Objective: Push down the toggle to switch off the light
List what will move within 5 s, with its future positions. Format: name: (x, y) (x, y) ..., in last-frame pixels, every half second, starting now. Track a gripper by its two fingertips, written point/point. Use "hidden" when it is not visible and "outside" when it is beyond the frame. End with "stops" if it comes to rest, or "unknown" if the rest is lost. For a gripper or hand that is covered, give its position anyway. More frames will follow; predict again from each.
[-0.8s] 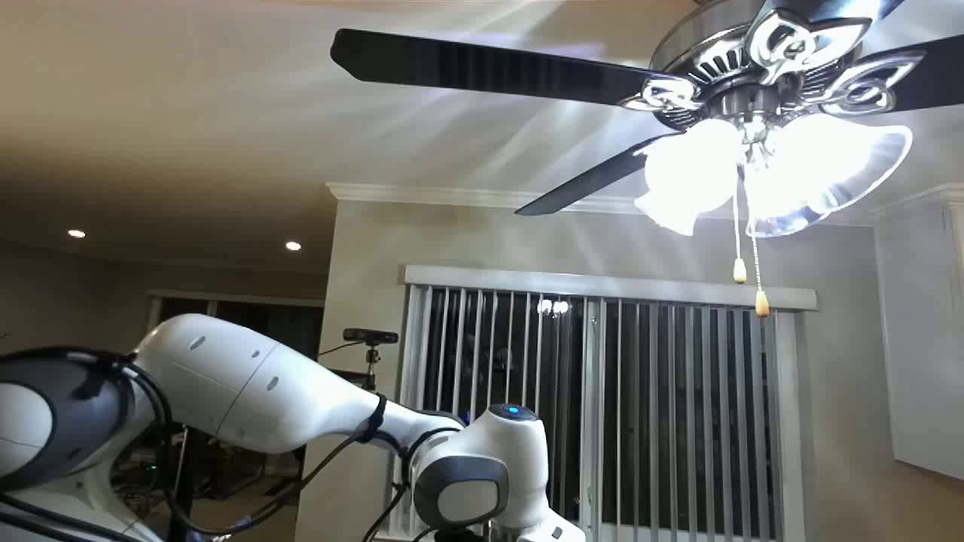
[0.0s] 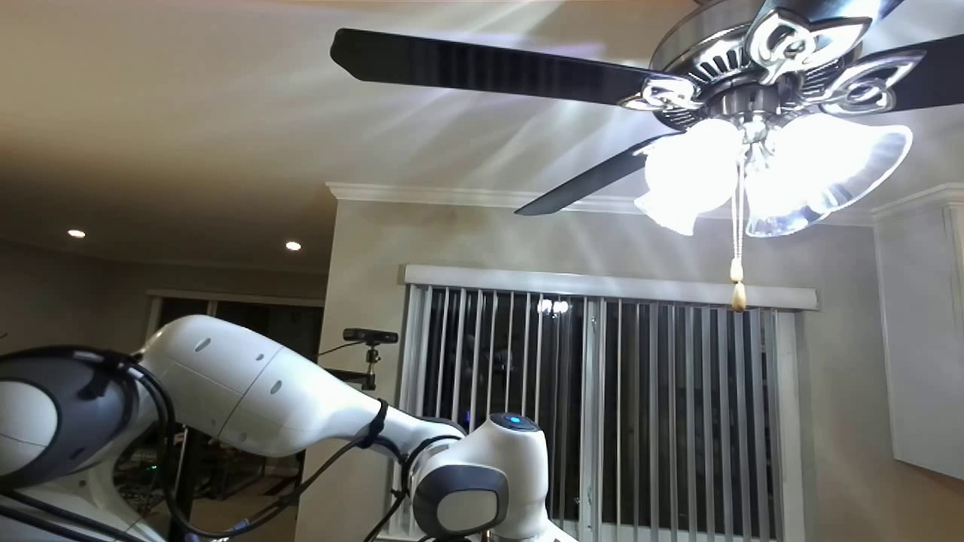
wooden pull-chain toggle: (738, 297) (748, 304) (758, 303) (741, 295) (749, 297) (741, 295) (751, 298) (739, 294) (754, 299) (739, 296) (736, 299)
gripper: outside outside (529, 503)/(499, 489) (576, 419)/(546, 419) (630, 339)/(602, 345) (692, 356)/(660, 359) (691, 372)/(659, 372) (695, 371)/(662, 370) (749, 359)/(712, 351) (742, 318)/(707, 315) (758, 291)/(722, 291)

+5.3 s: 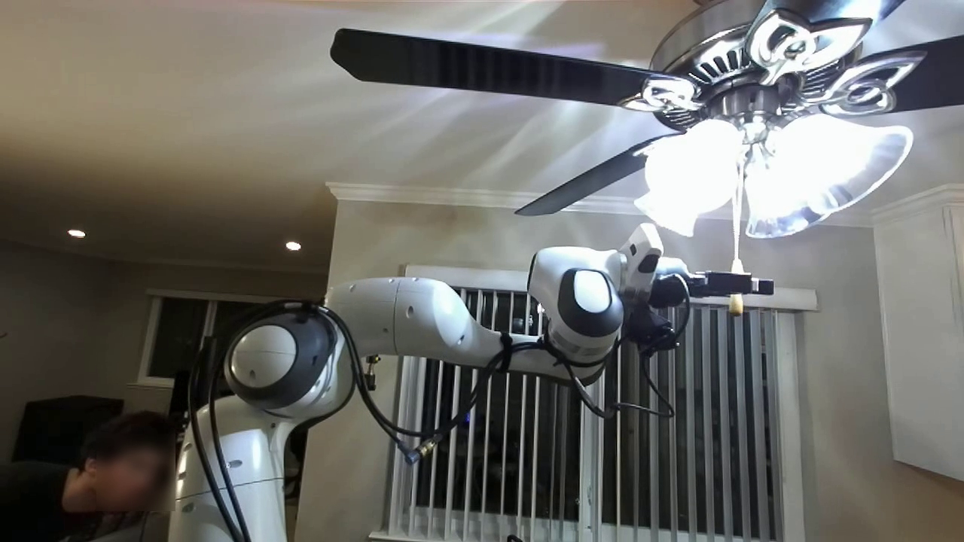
wooden pull-chain toggle: (735, 301) (750, 302) (753, 303) (752, 303) (753, 303) (758, 303) (762, 303) (765, 306) (766, 307) (759, 300) (731, 304)
gripper: (771, 287)/(736, 290) (782, 282)/(747, 287) (791, 283)/(757, 288) (803, 291)/(768, 295) (806, 300)/(772, 303) (809, 302)/(783, 304) (798, 296)/(790, 297) (796, 298)/(793, 299) (803, 305)/(800, 306) (812, 338)/(797, 339) (826, 385)/(795, 384)

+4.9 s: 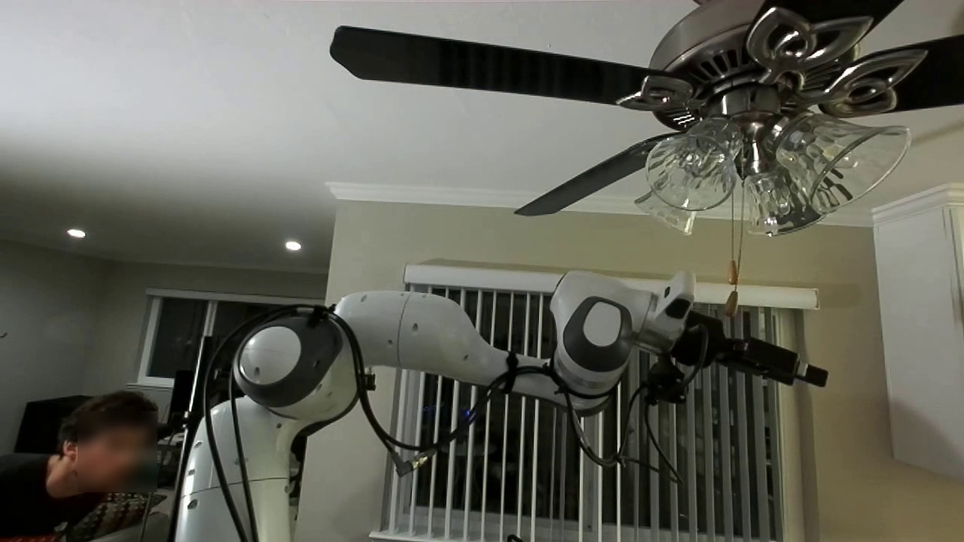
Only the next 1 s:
gripper: (824, 379)/(796, 378) (822, 420)/(786, 415) (814, 432)/(777, 425)

